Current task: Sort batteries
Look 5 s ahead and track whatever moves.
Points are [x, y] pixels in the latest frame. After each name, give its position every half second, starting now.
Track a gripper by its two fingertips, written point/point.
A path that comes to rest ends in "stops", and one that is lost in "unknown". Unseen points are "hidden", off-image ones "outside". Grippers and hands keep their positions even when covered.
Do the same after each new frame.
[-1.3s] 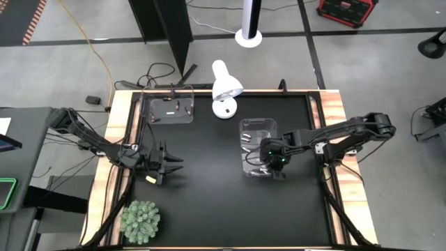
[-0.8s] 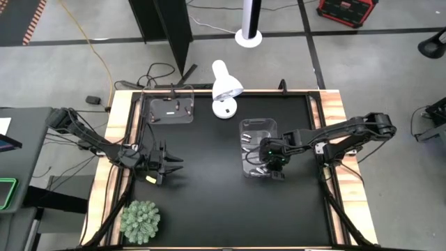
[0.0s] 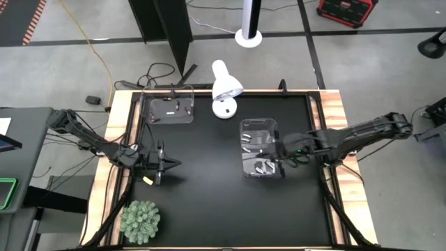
left gripper: [182, 164]/[182, 162] [177, 164]/[177, 162] [176, 162]/[176, 161] [177, 157]/[177, 156] [178, 154]/[178, 153] stops
right gripper: [255, 155]/[256, 157] [264, 154]/[264, 155] [272, 153]/[272, 154] [277, 155]/[277, 156] stops

